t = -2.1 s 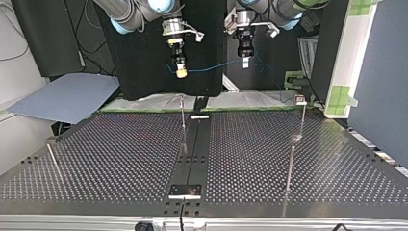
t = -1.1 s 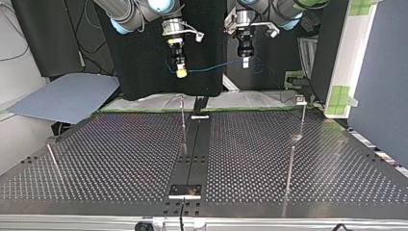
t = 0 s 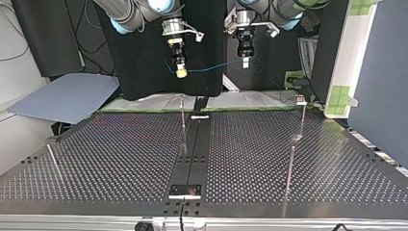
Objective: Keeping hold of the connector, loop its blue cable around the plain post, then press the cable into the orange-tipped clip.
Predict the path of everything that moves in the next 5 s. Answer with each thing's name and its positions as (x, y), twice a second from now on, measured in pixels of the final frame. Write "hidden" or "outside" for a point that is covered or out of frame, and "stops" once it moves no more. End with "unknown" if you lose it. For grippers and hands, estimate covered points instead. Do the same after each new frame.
blue cable with connector: (221, 65) (221, 65) (221, 65) (221, 65) (220, 64) (220, 62) (219, 59) (224, 68) (229, 84) (237, 101) (246, 113)
robot's left gripper: (246, 67) (246, 67) (246, 67) (246, 67) (246, 67) (246, 67) (245, 64) (250, 69) (270, 87) (282, 105) (302, 119)
robot's right gripper: (182, 73) (182, 73) (182, 73) (182, 73) (182, 73) (179, 68) (178, 62) (179, 75) (179, 93) (173, 112) (166, 116)

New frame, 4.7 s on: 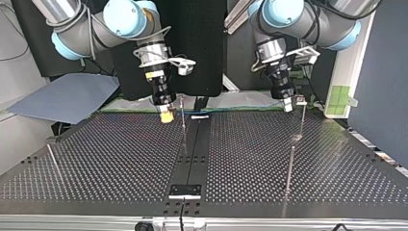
blue cable with connector: (240, 108) (250, 117) (256, 130) (260, 143) (266, 151) (270, 159) (271, 161) (270, 162) (269, 161) (266, 156) (263, 153)
robot's left gripper: (289, 110) (313, 125) (318, 143) (314, 159) (331, 169) (327, 175) (332, 181) (321, 177) (319, 177) (307, 169) (303, 167)
robot's right gripper: (169, 116) (172, 116) (174, 128) (176, 138) (177, 139) (180, 140) (185, 142) (185, 142) (192, 135) (201, 119) (205, 104)

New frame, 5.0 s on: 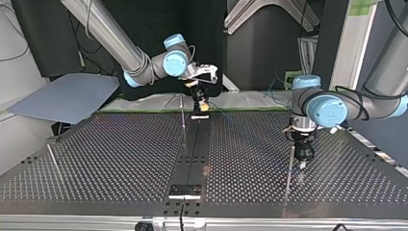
blue cable with connector: (263, 153) (260, 151) (259, 151) (259, 152) (258, 152) (257, 151) (256, 151) stops
robot's left gripper: (303, 167) (303, 168) (302, 168) (307, 166) (308, 166) (308, 165) (308, 165) (308, 165) (308, 165) stops
robot's right gripper: (205, 104) (204, 94) (201, 85) (194, 78) (187, 77) (183, 78) (179, 78) (177, 82) (173, 83) (169, 76) (161, 72)

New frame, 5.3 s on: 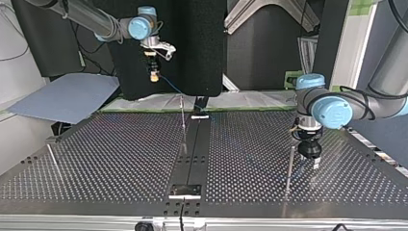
robot's left gripper: (311, 164) (309, 162) (307, 161) (307, 162) (309, 157) (311, 155) (310, 150) (316, 146) (342, 154) (382, 166) (350, 172)
robot's right gripper: (156, 77) (161, 79) (166, 79) stops

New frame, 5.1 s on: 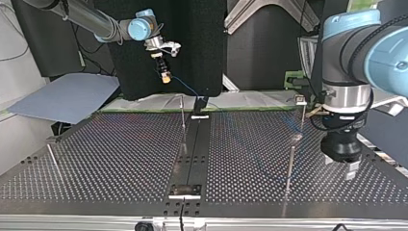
robot's left gripper: (342, 170) (294, 143) (281, 129) (298, 134) (300, 134) (305, 134) (303, 135) (292, 146) (279, 153) (255, 146) (265, 151)

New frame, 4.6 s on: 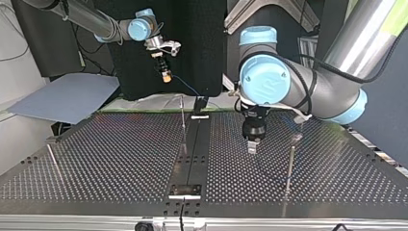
robot's left gripper: (255, 146) (268, 152) (256, 154) (265, 164) (271, 168) (269, 174) (273, 175) (272, 179) (269, 175) (262, 169) (255, 161)

